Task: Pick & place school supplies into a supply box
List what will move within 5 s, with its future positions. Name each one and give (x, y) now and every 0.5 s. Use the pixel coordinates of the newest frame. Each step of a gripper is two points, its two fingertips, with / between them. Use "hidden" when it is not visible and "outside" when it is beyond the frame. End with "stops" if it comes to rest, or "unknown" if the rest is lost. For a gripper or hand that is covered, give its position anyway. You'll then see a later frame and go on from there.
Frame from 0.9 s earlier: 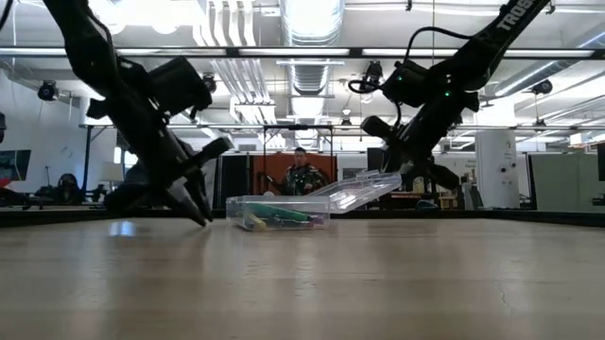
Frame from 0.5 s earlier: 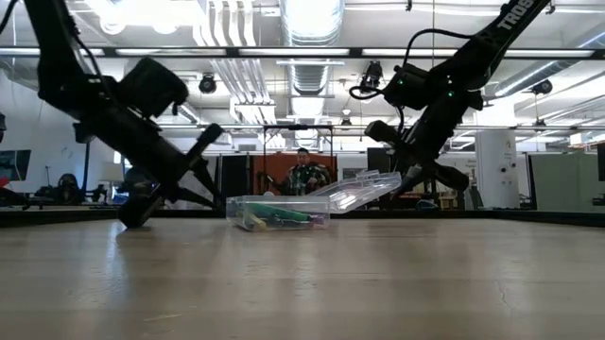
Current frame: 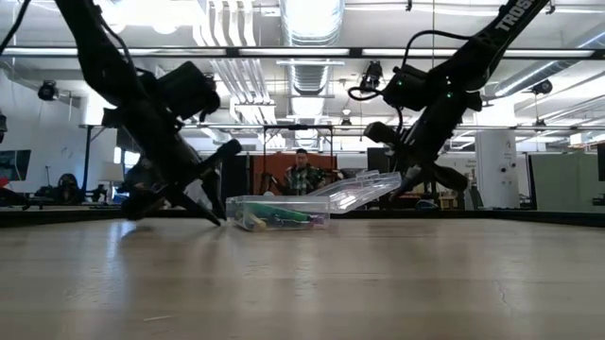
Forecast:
clear plastic supply box: (304, 205) (305, 205) (304, 198) (303, 190) (290, 200) (287, 206) (292, 207) (297, 208) (301, 208) (305, 208) (306, 208)
robot's left gripper: (219, 224)/(223, 221) (223, 224)/(227, 221) (225, 223)/(229, 221) (236, 214)/(239, 211) (239, 208)/(242, 205) (229, 180)/(232, 177) (258, 212)/(261, 209) (230, 217)/(233, 214) (216, 37)/(215, 32) outside (154, 10)/(151, 5)
robot's right gripper: (385, 200)/(389, 202) (380, 195)/(383, 197) (362, 173)/(365, 175) (334, 155)/(337, 158) (292, 173)/(296, 176) (289, 194)/(293, 197) (292, 195)/(296, 198) (299, 156)/(303, 159) (373, 38)/(373, 41) outside (482, 31)/(478, 37)

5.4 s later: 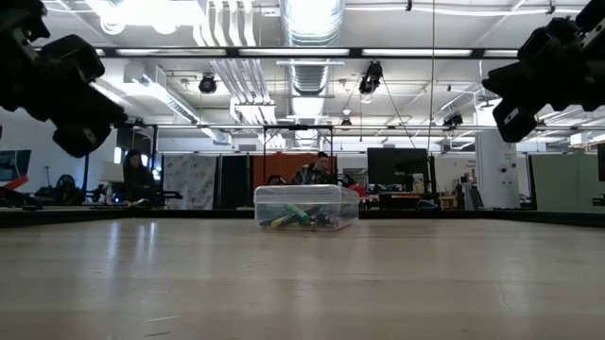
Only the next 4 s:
robot's left gripper: (121, 127)/(119, 123) (140, 91)/(138, 87) (163, 104)/(163, 101) (166, 134)/(166, 131) (162, 163)/(163, 161) (157, 182)/(158, 180) stops
robot's right gripper: (487, 78)/(483, 83) (488, 61)/(484, 66) (488, 62)/(484, 67) stops

